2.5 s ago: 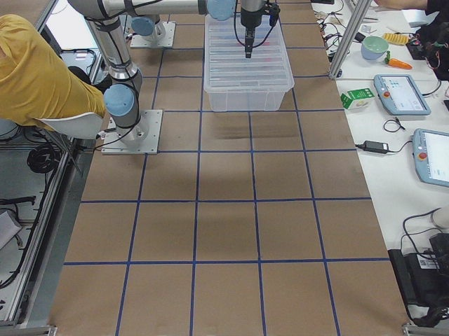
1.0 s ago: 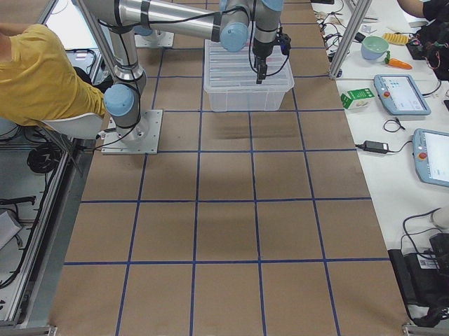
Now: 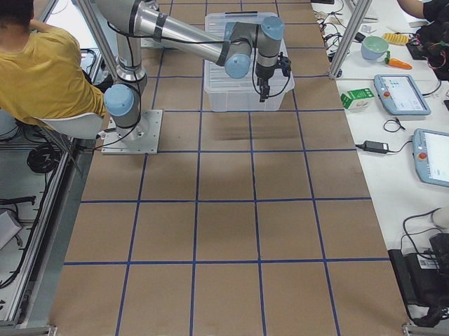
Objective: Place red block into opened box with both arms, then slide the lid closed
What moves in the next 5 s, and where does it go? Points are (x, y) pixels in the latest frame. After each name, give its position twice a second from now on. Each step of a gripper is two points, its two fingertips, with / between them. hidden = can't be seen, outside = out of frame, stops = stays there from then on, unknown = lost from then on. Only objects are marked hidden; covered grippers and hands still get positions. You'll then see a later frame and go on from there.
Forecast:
clear plastic box lid: (248, 50) (248, 53) (248, 57) (249, 62) (249, 66) (249, 69) (249, 71) stops
robot's left gripper: outside outside (245, 5)/(243, 9) (242, 12)/(242, 17) (239, 19)/(240, 24) (240, 22)/(242, 27) (240, 22)/(242, 27) (243, 21)/(243, 23) (245, 11)/(245, 11) outside/(245, 0) outside
robot's right gripper: (259, 86)/(262, 101) (261, 90)/(263, 106) (261, 97)/(265, 112) (262, 104)/(265, 121) (263, 108)/(265, 124) (263, 111)/(265, 128) (263, 116)/(264, 133) (263, 116)/(264, 133) (263, 116)/(264, 133) (263, 117)/(263, 135) (262, 119)/(263, 137)

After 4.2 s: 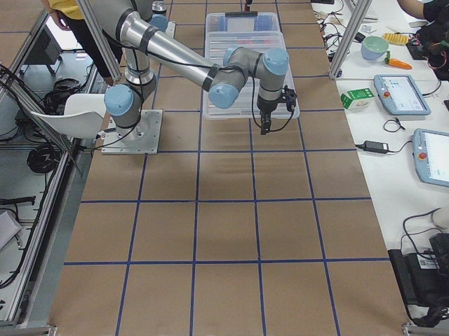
robot's left gripper: (245, 7)/(245, 8) outside outside (248, 7)/(249, 8) (244, 21)/(244, 21) (242, 29)/(242, 29) (242, 32)/(243, 34) (245, 25)/(246, 30) outside/(248, 7) outside outside
robot's right gripper: (263, 116)/(264, 133) (262, 119)/(263, 136) (262, 120)/(263, 138) (262, 122)/(262, 139) (264, 113)/(265, 131) (260, 87)/(260, 106) (253, 62)/(252, 80) (255, 41)/(253, 56) (257, 40)/(254, 54) (262, 57)/(260, 71) (260, 90)/(260, 108)

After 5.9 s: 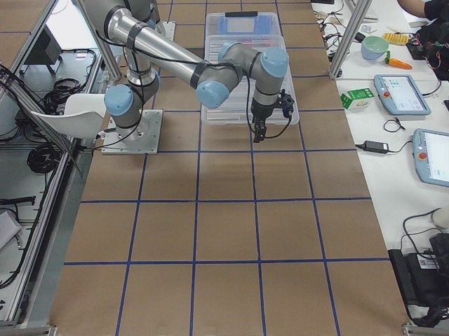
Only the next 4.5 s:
clear plastic box lid: (248, 77) (248, 77) (248, 71) (248, 62) (248, 54) (248, 51) stops
robot's right gripper: (255, 123)/(257, 142) (254, 128)/(255, 146) (256, 121)/(257, 139) (258, 109)/(259, 125) (259, 97)/(260, 112) (259, 90)/(260, 105) (265, 86)/(266, 101) (265, 63)/(266, 79) (258, 47)/(258, 62) (256, 40)/(255, 54)

